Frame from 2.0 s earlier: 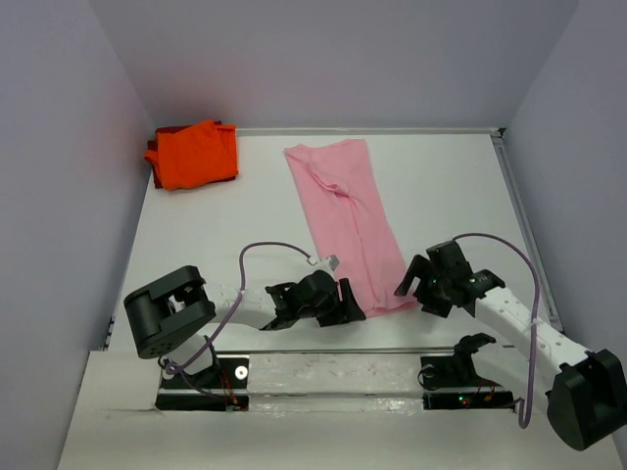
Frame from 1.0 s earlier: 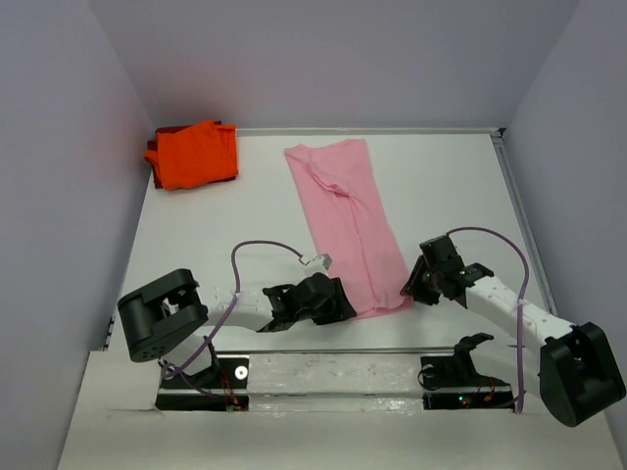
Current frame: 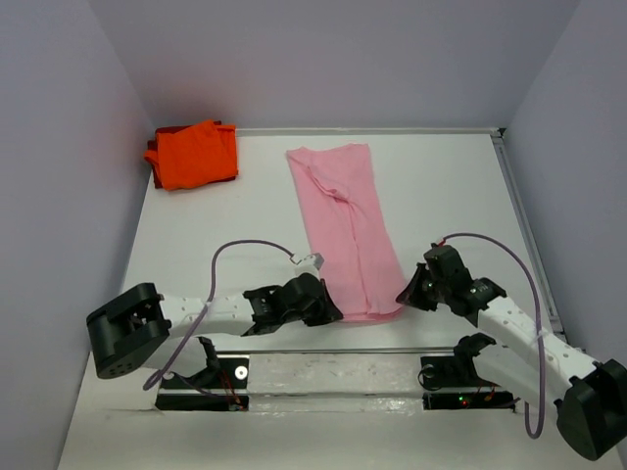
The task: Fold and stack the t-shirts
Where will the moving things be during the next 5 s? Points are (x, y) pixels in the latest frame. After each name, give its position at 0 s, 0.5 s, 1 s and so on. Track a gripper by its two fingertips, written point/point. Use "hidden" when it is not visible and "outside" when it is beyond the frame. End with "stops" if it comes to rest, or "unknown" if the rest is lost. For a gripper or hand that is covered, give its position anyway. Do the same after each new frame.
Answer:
pink t-shirt: (347, 233) (340, 234) (336, 221) (334, 206) (336, 204) (335, 203) (335, 203) (335, 202) (334, 200) (334, 195) (336, 188)
robot's left gripper: (341, 315)/(341, 315) (318, 313)/(318, 313) (305, 273)/(305, 273) (291, 234)/(291, 234) (303, 209)/(303, 209) (291, 199)/(309, 197) (268, 170)/(291, 168) (256, 170)/(279, 166) stops
robot's right gripper: (395, 300)/(395, 300) (388, 304)/(388, 304) (375, 259)/(375, 259) (369, 216)/(369, 216) (376, 205)/(376, 205) (359, 212)/(384, 211) (351, 189)/(379, 187) (325, 221)/(351, 216) (323, 229)/(348, 224) (326, 216)/(352, 211) (331, 198)/(356, 194)

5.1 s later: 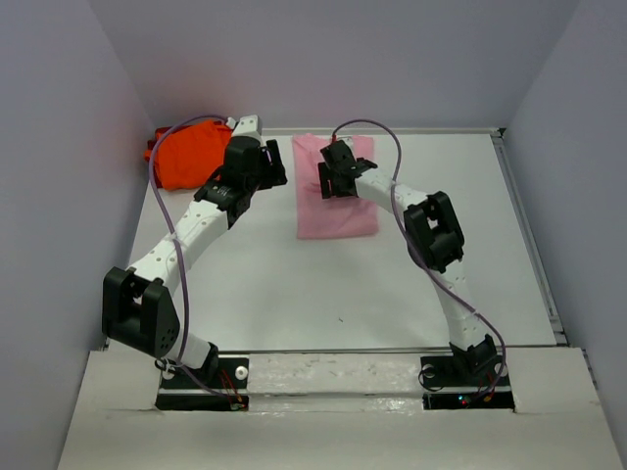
pink t-shirt: (336, 187) (336, 182) (338, 180) (338, 180) (343, 191) (349, 205) (351, 210) stops
robot's left gripper: (261, 172)/(284, 169) (266, 175)/(289, 173) (271, 177)/(293, 174) (272, 176)/(294, 173) (273, 177)/(294, 175) (274, 179)/(296, 176) (285, 190)/(306, 188) (294, 250)/(312, 245) (297, 253)/(314, 247) (300, 259)/(317, 253) (309, 256)/(315, 255)
robot's right gripper: (332, 192)/(356, 189) (332, 171)/(356, 168) (338, 171)/(362, 167) (340, 148)/(366, 144) (333, 206)/(358, 202) (340, 234)/(365, 233) (342, 225)/(369, 223) (371, 253)/(399, 254) (374, 262)/(402, 266) (375, 260)/(402, 266) (380, 259)/(391, 262)

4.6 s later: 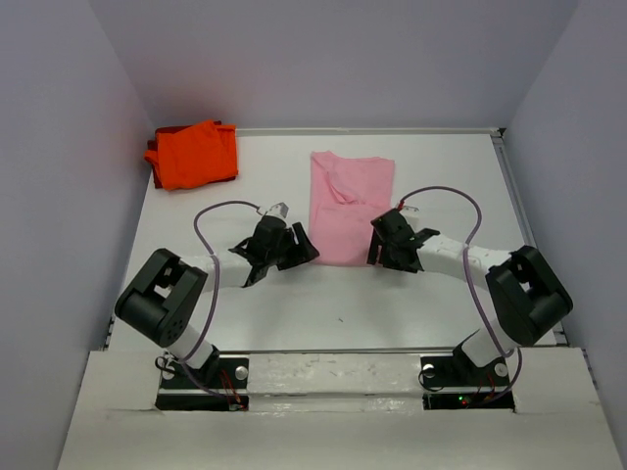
robot's left gripper: (301, 258)/(318, 253) (312, 257)/(312, 257) (313, 257)/(314, 257) (311, 261)/(323, 258) (302, 265)/(315, 261) (305, 266)/(318, 263) (304, 271)/(316, 267) (300, 273)/(311, 268) (304, 270)/(315, 265) (310, 266)/(324, 259) (319, 262)/(319, 262)
robot's right gripper: (374, 259)/(401, 265) (384, 260)/(385, 260) (382, 260)/(382, 260) stops

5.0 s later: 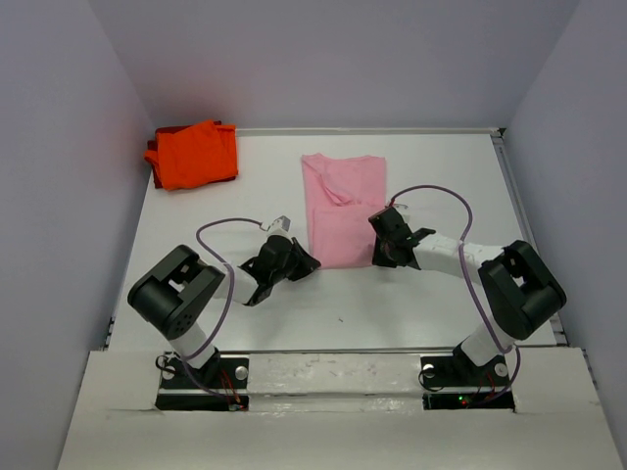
pink t-shirt: (346, 211) (344, 225) (338, 226) (337, 214) (338, 199) (337, 178) (334, 168) (339, 173) stops
robot's left gripper: (319, 262)/(319, 262) (308, 269)/(308, 269) (300, 262)/(300, 262) (302, 232)/(302, 232) (306, 199)/(306, 199) (304, 161)/(304, 161) (279, 171)/(298, 160) (272, 147)/(294, 139) (265, 170)/(288, 162) (272, 176)/(295, 168) (273, 178)/(296, 170)
robot's right gripper: (378, 260)/(378, 260) (379, 272)/(379, 272) (380, 259)/(380, 259) (372, 232)/(372, 232) (371, 199)/(371, 199) (372, 155)/(372, 155) (352, 159)/(378, 161) (359, 155)/(387, 156) (352, 156)/(377, 156) (354, 165)/(359, 165) (362, 172)/(362, 172)

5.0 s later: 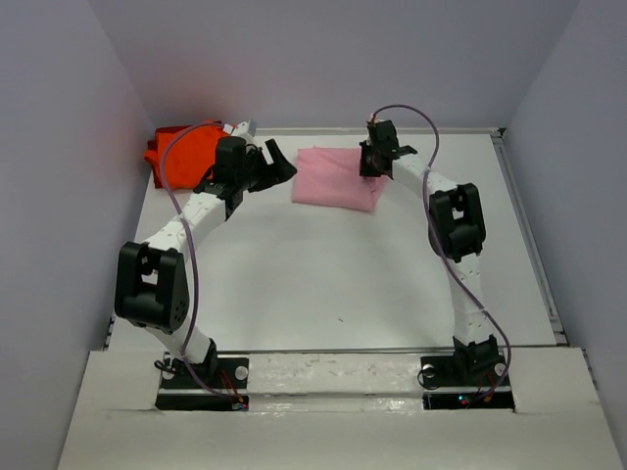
pink t-shirt: (339, 178) (360, 184) (368, 202) (372, 213) (373, 214) (375, 214) (375, 214) (376, 214) (394, 218) (397, 226) (399, 231)
robot's right gripper: (362, 172)/(362, 172) (377, 171)/(377, 171) (393, 221)/(393, 221) (390, 214)/(406, 217) (390, 214)/(405, 216) (398, 206)/(414, 208) (406, 213)/(416, 214) (413, 214)/(413, 214) (427, 196)/(427, 196) (429, 241)/(436, 242) (416, 216)/(437, 219)

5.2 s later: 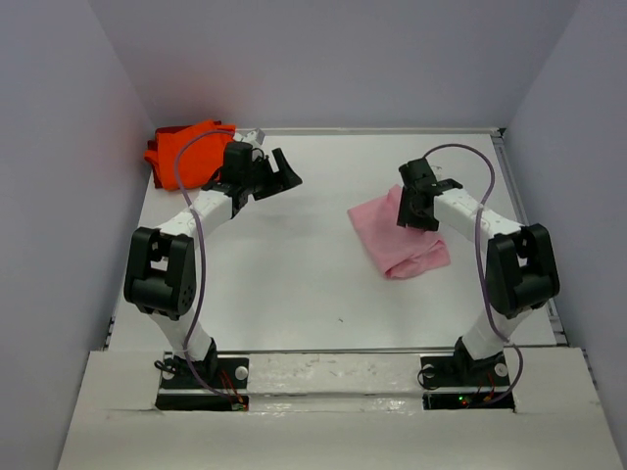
pink t-shirt: (399, 231) (399, 235) (389, 225) (375, 213) (374, 212) (373, 211) (368, 203) (363, 195) (360, 190) (360, 191) (353, 193)
robot's left gripper: (279, 188)/(301, 181) (280, 188)/(301, 181) (279, 188)/(301, 181) (307, 187)/(324, 177) (354, 173)/(363, 160) (348, 204)/(358, 191) (342, 216)/(358, 205) (329, 236)/(347, 227) (323, 214)/(343, 206) (264, 172)/(288, 165) (262, 183)/(287, 177)
robot's right gripper: (407, 225)/(426, 228) (409, 251)/(427, 255) (390, 239)/(407, 242) (379, 235)/(395, 237) (379, 236)/(395, 237) (380, 236)/(396, 237) (384, 232)/(400, 233) (380, 215)/(396, 215) (377, 196)/(394, 196) (350, 179)/(367, 180) (332, 190)/(346, 193)

